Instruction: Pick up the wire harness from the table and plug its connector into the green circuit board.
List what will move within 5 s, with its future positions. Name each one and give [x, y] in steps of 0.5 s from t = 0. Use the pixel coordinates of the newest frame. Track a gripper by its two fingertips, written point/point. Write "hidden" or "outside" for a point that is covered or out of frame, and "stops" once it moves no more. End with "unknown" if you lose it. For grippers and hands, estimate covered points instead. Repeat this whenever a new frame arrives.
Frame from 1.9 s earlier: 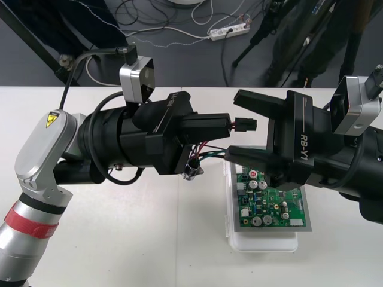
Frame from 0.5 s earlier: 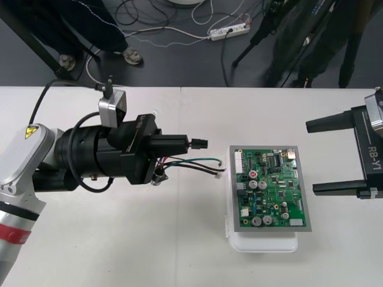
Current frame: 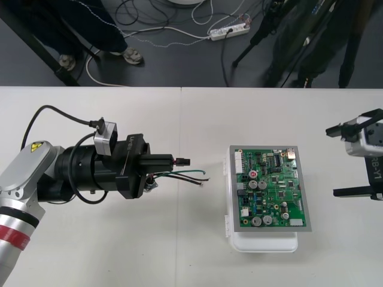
wire harness with black connector: [174, 175] [168, 182] [180, 192] [196, 201] [203, 201] [205, 199] stops
robot's left gripper: [169, 167]/[169, 165] [164, 179]/[164, 177] [180, 190]/[180, 189] [196, 202]/[196, 200] [204, 202]/[204, 201] [208, 197]/[208, 196] [215, 199]/[215, 197] [220, 196]/[220, 194] stops
robot's right gripper: [334, 187]/[328, 135] [349, 193]/[341, 147] [349, 204]/[342, 163] [342, 216]/[335, 177] [322, 203]/[316, 165] [315, 202]/[306, 164] [314, 200]/[305, 163] [309, 197]/[301, 161] [311, 203]/[303, 167] [304, 202]/[298, 165] [304, 201]/[299, 164]

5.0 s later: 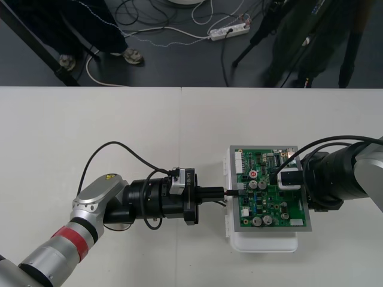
robot's left gripper: [220, 198]/[220, 196] [222, 199]/[222, 198] [223, 199]/[223, 197] [225, 198]/[225, 197] [225, 198]/[225, 197] [228, 209]/[227, 186] [229, 218]/[226, 179] [209, 203]/[210, 162] [177, 180]/[179, 138] [152, 146]/[150, 102] [137, 140]/[138, 90]
robot's right gripper: [304, 201]/[299, 164] [304, 204]/[299, 167] [304, 205]/[298, 168] [304, 205]/[298, 168] [304, 205]/[298, 168] [305, 204]/[300, 167] [316, 208]/[309, 170] [338, 206]/[331, 165] [329, 199]/[316, 156] [311, 184]/[297, 130] [315, 186]/[298, 123]

